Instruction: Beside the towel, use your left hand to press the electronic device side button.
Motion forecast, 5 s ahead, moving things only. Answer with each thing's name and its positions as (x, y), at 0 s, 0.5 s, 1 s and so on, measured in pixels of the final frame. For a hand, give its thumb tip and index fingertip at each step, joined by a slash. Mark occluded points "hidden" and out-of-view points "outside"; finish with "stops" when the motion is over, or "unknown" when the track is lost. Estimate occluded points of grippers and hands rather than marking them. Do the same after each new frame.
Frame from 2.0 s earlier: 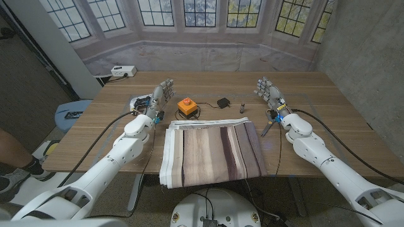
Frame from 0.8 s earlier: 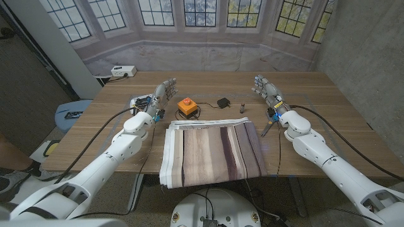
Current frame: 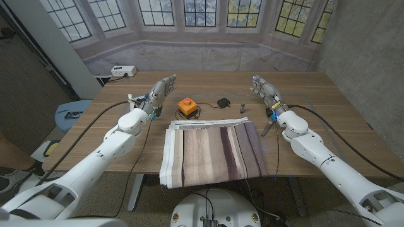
left hand: (172, 81)/(175, 75) (174, 84)/(177, 74) (175, 85)/(179, 75) (176, 85)/(180, 78) (178, 86)/(181, 80) (181, 88)/(183, 82) (183, 89)/(183, 84) (185, 90)/(184, 85) (187, 91)/(185, 87) stops
right hand: (257, 81)/(256, 76) (257, 81)/(255, 75) (257, 81)/(255, 75) (258, 81)/(256, 76) (260, 82)/(258, 76) (261, 82)/(259, 76) (262, 81)/(260, 75) (263, 81)/(261, 75) (264, 82)/(263, 75) stops

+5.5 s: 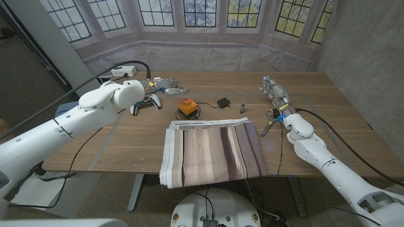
left hand: (187, 91)/(184, 88) (188, 92)/(182, 89) (189, 93)/(182, 91) (190, 94)/(182, 92) (192, 96)/(183, 94) (194, 96)/(185, 94) stops

